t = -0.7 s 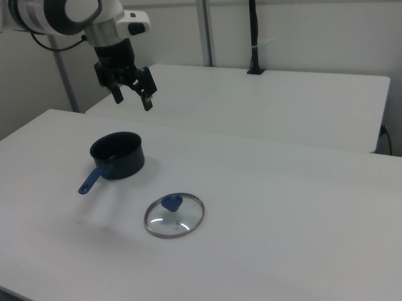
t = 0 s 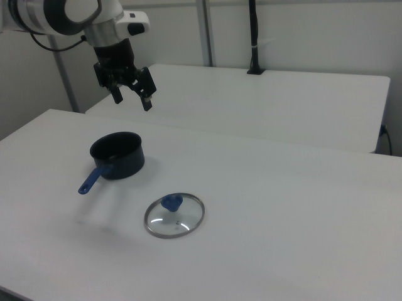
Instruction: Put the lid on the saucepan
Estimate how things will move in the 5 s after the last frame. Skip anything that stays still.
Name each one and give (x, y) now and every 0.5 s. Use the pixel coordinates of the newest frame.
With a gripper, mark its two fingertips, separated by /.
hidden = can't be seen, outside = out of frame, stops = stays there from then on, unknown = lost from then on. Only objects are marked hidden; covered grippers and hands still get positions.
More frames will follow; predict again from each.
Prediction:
gripper: (148, 108)/(122, 102) (146, 113)/(119, 107) (154, 154)/(129, 149) (172, 189)/(157, 177) (178, 206)/(166, 192) (179, 215)/(169, 200) (178, 215)/(172, 206) (177, 193)/(171, 186) (165, 164)/(158, 158) (175, 203)/(163, 190) (182, 208)/(172, 195)

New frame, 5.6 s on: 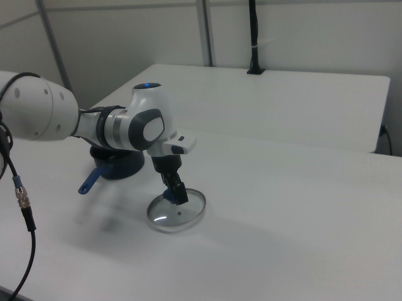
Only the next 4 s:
glass lid with blue knob: (177, 208) (163, 174) (150, 140) (119, 127) (112, 136) (112, 139) stops
gripper: (182, 208)/(177, 201) (183, 192)/(178, 185) (161, 142)/(155, 136) (121, 126)/(117, 119) (116, 137)/(112, 131) (118, 145)/(113, 137) (120, 144)/(111, 131) (132, 116)/(125, 102) (127, 107)/(113, 97)

